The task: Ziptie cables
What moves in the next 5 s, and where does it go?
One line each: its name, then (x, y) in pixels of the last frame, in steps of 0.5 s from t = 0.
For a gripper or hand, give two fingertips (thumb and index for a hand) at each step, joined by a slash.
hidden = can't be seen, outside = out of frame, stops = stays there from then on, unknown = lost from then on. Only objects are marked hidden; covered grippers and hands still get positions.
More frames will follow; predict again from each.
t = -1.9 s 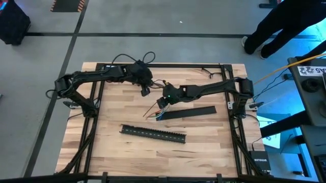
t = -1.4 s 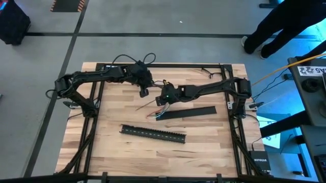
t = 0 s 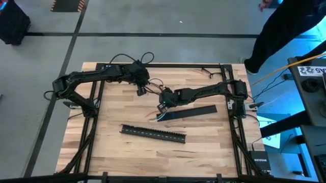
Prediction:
bundle of colored wires: (161, 103) (159, 101) (159, 100) (157, 98) (155, 93) (157, 99) (159, 95) (159, 92) (159, 96) (161, 110) (162, 124)
black zip tie: (158, 101) (153, 100) (154, 102) (156, 103) (150, 109) (152, 112) (151, 118) (149, 118) (148, 117) (150, 120) (152, 122)
robot's left gripper: (146, 81)/(146, 82) (140, 76)/(140, 77) (141, 75)/(141, 77) (141, 75)/(141, 76) (141, 81)/(141, 82) (146, 82)/(146, 84) (145, 81)/(145, 83) (145, 79)/(145, 80) (138, 76)/(138, 78) (133, 101)/(133, 102) (139, 118)/(139, 119)
robot's right gripper: (166, 103)/(166, 103) (171, 108)/(171, 108) (172, 112)/(174, 110) (175, 105)/(179, 97) (163, 90)/(166, 82) (160, 104)/(159, 97) (169, 106)/(168, 99) (161, 111)/(160, 105) (164, 108)/(164, 108) (171, 122)/(171, 121) (177, 137)/(177, 137)

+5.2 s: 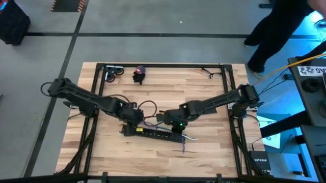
bundle of colored wires: (163, 129) (158, 131) (158, 130) (156, 129) (157, 131) (157, 132) (157, 133) stops
black zip tie: (152, 124) (140, 138) (145, 133) (151, 127) (149, 126) (148, 125) (146, 124) (149, 120) (150, 116) stops
human hand: outside (292, 45)/(295, 47) (283, 21)/(286, 23) (264, 7)/(268, 9) (254, 6)/(258, 9) (245, 6)/(248, 9) (243, 6)/(246, 10) (262, 8)/(265, 10) outside outside outside
robot's left gripper: (137, 122)/(137, 123) (132, 125)/(132, 126) (129, 128)/(129, 129) (124, 129)/(124, 130) (122, 129)/(123, 131) (126, 128)/(126, 134) (127, 127)/(127, 133) (128, 125)/(127, 133) (128, 126)/(128, 130) (129, 124)/(128, 131) (135, 126)/(135, 131)
robot's right gripper: (174, 136)/(174, 136) (164, 134)/(164, 134) (166, 132)/(166, 131) (171, 131)/(171, 129) (174, 131)/(174, 126) (174, 130)/(174, 125) (172, 130)/(172, 125) (171, 131)/(171, 126) (170, 131)/(170, 126) (172, 138)/(172, 133) (171, 144)/(170, 139)

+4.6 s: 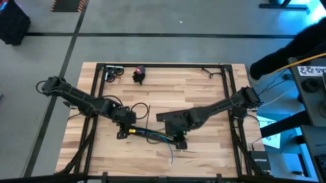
bundle of colored wires: (156, 135) (156, 135) (157, 135) (157, 134) (158, 132) (159, 132) (159, 132) (160, 130) stops
black zip tie: (148, 119) (149, 117) (149, 117) (149, 116) (150, 115) stops
black slotted cable duct: (155, 135) (155, 135) (156, 135) (156, 134) (157, 132) (157, 132) (157, 132) (158, 131) stops
robot's left gripper: (131, 125)/(130, 132) (134, 126)/(134, 131) (136, 124)/(136, 129) (136, 124)/(137, 129) (136, 124)/(137, 129) (136, 123)/(137, 128) (136, 123)/(137, 128) (136, 123)/(137, 128) (137, 124)/(138, 129) stops
robot's right gripper: (173, 140)/(173, 135) (170, 148)/(169, 142) (166, 147)/(166, 142) (177, 139)/(178, 134) (183, 135)/(184, 129) (186, 138)/(188, 133) (183, 143)/(185, 138) (190, 130)/(192, 126) (190, 132)/(192, 128) (188, 124)/(191, 119) (181, 118)/(183, 112)

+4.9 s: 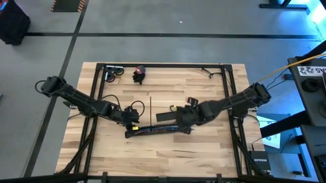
robot's left gripper: (139, 123)/(140, 128) (139, 123)/(140, 128) (139, 123)/(140, 129) (139, 123)/(140, 129) (139, 123)/(140, 129) (140, 123)/(141, 128) (143, 116)/(144, 121) (144, 103)/(147, 107) (144, 105)/(146, 109) (142, 111)/(143, 116) (145, 109)/(146, 114)
robot's right gripper: (181, 119)/(183, 113) (182, 117)/(183, 112) (180, 119)/(181, 114) (179, 119)/(181, 114) (175, 120)/(177, 114) (179, 118)/(181, 113) (184, 108)/(186, 104) (185, 104)/(186, 97) (182, 101)/(183, 94) (179, 114)/(179, 108) (180, 110)/(180, 110)

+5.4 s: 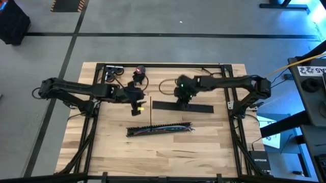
flat black duct cover: (183, 107) (177, 98) (175, 96) (176, 100) (176, 102) (169, 93) (167, 78) (173, 72) (174, 73) (181, 79) (189, 86)
robot's left gripper: (145, 96)/(146, 101) (146, 82)/(146, 90) (144, 81)/(145, 90) (147, 82)/(147, 91) (154, 95)/(152, 101) (154, 95)/(154, 95) (153, 77)/(153, 77) (155, 69)/(155, 69) (157, 69)/(157, 69) (157, 69)/(157, 69) (142, 80)/(144, 84)
robot's right gripper: (177, 104)/(177, 104) (172, 93)/(172, 93) (171, 93)/(171, 93) (172, 97)/(172, 97) (171, 97)/(171, 97) (170, 89)/(170, 87) (166, 76)/(166, 64) (158, 77)/(160, 66) (156, 76)/(159, 65) (157, 76)/(158, 67) (164, 88)/(165, 79)

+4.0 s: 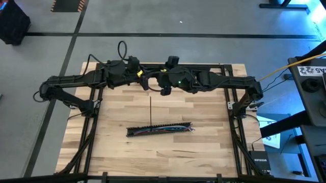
flat black duct cover: (174, 73) (182, 80) (189, 87) (192, 91) (191, 94) (193, 97) (199, 101) (204, 101) (205, 109) (205, 118) (201, 116)
robot's left gripper: (157, 69)/(157, 69) (157, 69)/(157, 70) (141, 82)/(143, 86) (137, 115)/(137, 118) (140, 123)/(140, 128) (132, 124)/(132, 126) (121, 120)/(121, 123) (139, 110)/(139, 115) (154, 110)/(154, 115) (157, 117)/(157, 122) (158, 118)/(158, 122)
robot's right gripper: (156, 76)/(158, 65) (157, 76)/(158, 67) (165, 88)/(166, 80) (168, 93)/(170, 86) (166, 94)/(168, 87) (172, 99)/(172, 92) (176, 106)/(176, 99) (181, 104)/(182, 96) (179, 112)/(180, 105) (180, 121)/(181, 114) (177, 114)/(179, 107)

